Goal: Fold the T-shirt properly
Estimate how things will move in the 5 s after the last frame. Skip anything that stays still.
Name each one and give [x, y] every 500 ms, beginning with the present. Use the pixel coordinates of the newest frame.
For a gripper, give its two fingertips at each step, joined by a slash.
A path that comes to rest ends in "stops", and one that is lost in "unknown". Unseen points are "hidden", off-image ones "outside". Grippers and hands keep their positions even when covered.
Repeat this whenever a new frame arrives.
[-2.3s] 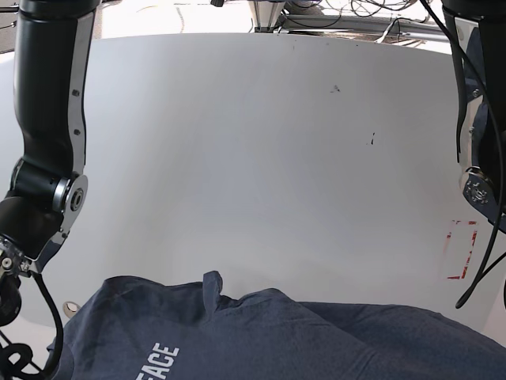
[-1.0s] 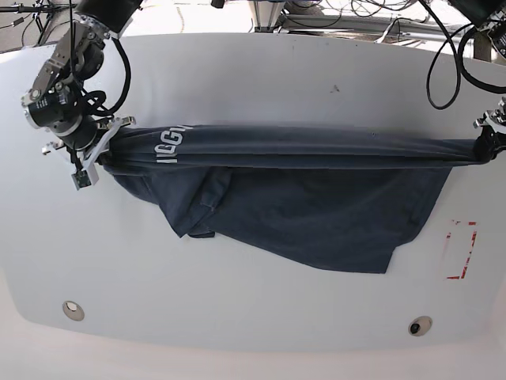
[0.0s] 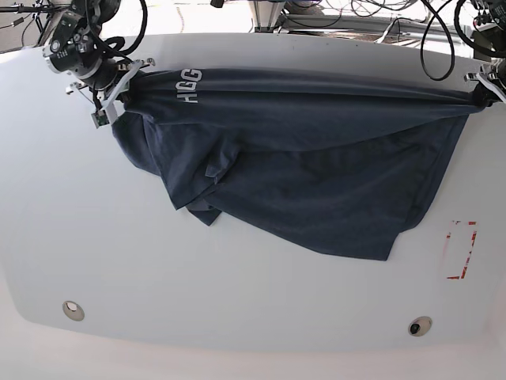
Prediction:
navy blue T-shirt: [294, 149] [294, 145] [294, 141] [294, 140] [294, 137] [295, 139] stops
robot's left gripper: [480, 110]/[479, 110] [483, 108]/[482, 108] [482, 110]/[481, 109] [483, 110]/[482, 109] [492, 109]/[468, 101] [494, 147]/[471, 145] [457, 155]/[436, 154] [439, 153]/[418, 151] [426, 157]/[405, 153] [415, 155]/[413, 155] [455, 171]/[435, 164]
robot's right gripper: [132, 98]/[129, 98] [136, 84]/[133, 85] [137, 83]/[133, 84] [143, 84]/[126, 88] [150, 85]/[131, 89] [154, 92]/[135, 95] [153, 99]/[134, 103] [153, 104]/[134, 107] [153, 108]/[134, 112] stops

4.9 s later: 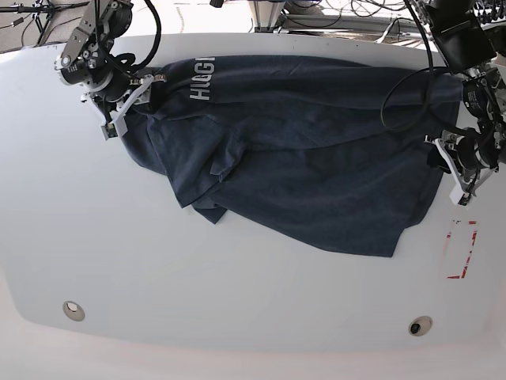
robot's left gripper: [441, 172]/[430, 168] [460, 145]/[436, 139] [454, 132]/[430, 127] [446, 133]/[421, 126] [433, 131]/[416, 125] [427, 135]/[425, 134] [433, 148]/[432, 147] [437, 160]/[436, 160] [435, 158]/[434, 158] [436, 159]/[425, 154] [460, 178]/[440, 172]
robot's right gripper: [155, 109]/[136, 112] [155, 112]/[136, 115] [155, 113]/[136, 116] [154, 117]/[135, 120] stops

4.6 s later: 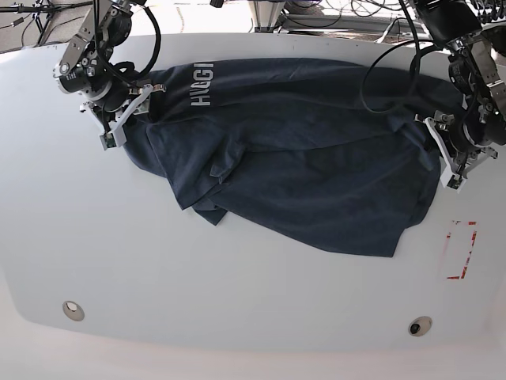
navy blue T-shirt: [296, 143] [296, 143] [296, 143] [296, 143] [296, 144] [296, 146] [292, 157] [291, 164] stops
robot's left gripper: [440, 161]/[427, 156] [461, 183]/[440, 177] [446, 170]/[426, 165] [425, 167]/[405, 161] [419, 164]/[400, 157] [405, 155]/[404, 155] [423, 187]/[422, 186] [444, 200]/[443, 200] [443, 195]/[441, 194] [442, 189]/[440, 188] [440, 185]/[439, 184]
robot's right gripper: [154, 120]/[135, 123] [154, 120]/[135, 123] [154, 120]/[135, 123] [154, 120]/[135, 123] [154, 120]/[135, 123] [153, 124]/[134, 127] [153, 126]/[133, 129] [150, 130]/[130, 133] [151, 129]/[131, 132] [175, 134]/[137, 139] [157, 165]/[128, 164]

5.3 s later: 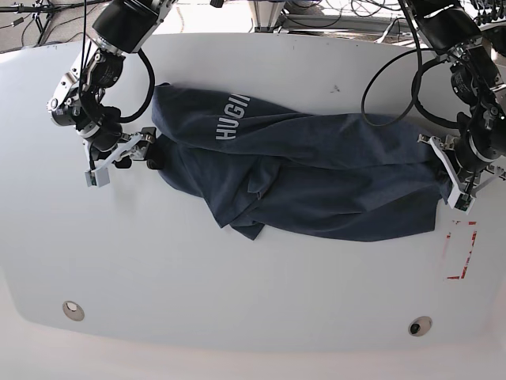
navy blue T-shirt: [294, 165] [294, 165] [290, 167] [277, 181] [266, 210] [283, 265] [301, 320] [292, 335] [297, 330] [298, 323] [284, 301]
robot's left gripper: [440, 185]/[439, 185] [440, 185]/[439, 184] [435, 185]/[434, 185] [435, 204]/[434, 204] [434, 244]/[433, 243] [450, 326]/[449, 325] outside outside outside outside [478, 370]/[477, 370]
robot's right gripper: [158, 167]/[130, 165] [178, 157]/[151, 156] [155, 167]/[153, 167] [128, 184]/[126, 185] [93, 236]/[91, 237] [66, 309]/[63, 310] outside outside outside outside [36, 359]/[34, 359]

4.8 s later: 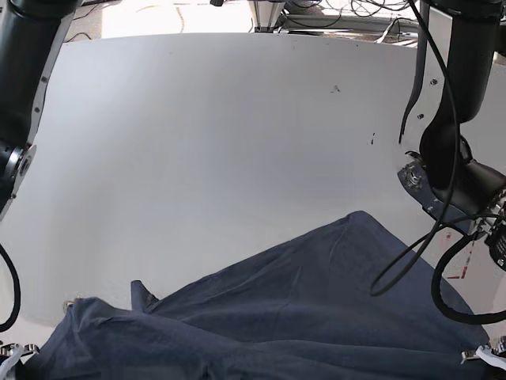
navy blue T-shirt: [291, 320] [273, 272] [257, 207] [270, 175] [277, 158] [281, 150] stops
robot's left gripper: outside [460, 313]/[459, 313] [441, 221]/[440, 220] [450, 154]/[449, 153] [459, 128]/[458, 127] [465, 126]/[464, 125] stops
robot's right gripper: outside [47, 293]/[45, 294] [85, 195]/[83, 196] [105, 148]/[103, 149] [112, 127]/[110, 127] [119, 118]/[116, 118] [113, 135]/[82, 135] [127, 149]/[98, 142] [145, 160]/[119, 150] [156, 158]/[131, 151] [141, 146]/[140, 146]

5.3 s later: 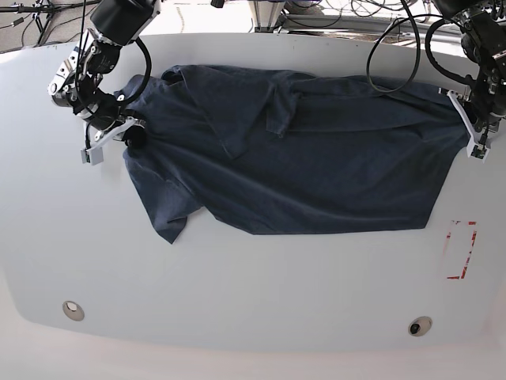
navy blue T-shirt: [283, 147] [282, 175] [281, 210] [281, 282] [259, 333] [264, 344] [271, 340] [274, 334] [262, 311] [258, 240] [273, 195]
robot's left gripper: [467, 129]/[466, 128] [469, 170]/[468, 170] [483, 277]/[482, 277] [499, 359]/[497, 359] outside outside outside outside [496, 367]/[494, 367] [469, 278]/[468, 277] [466, 190]/[464, 190]
robot's right gripper: [139, 145]/[139, 145] [127, 155]/[126, 155] [91, 225]/[90, 225] [44, 323]/[42, 323] outside outside outside outside [23, 354]/[22, 354] [54, 242]/[53, 242] [93, 162]/[92, 162]

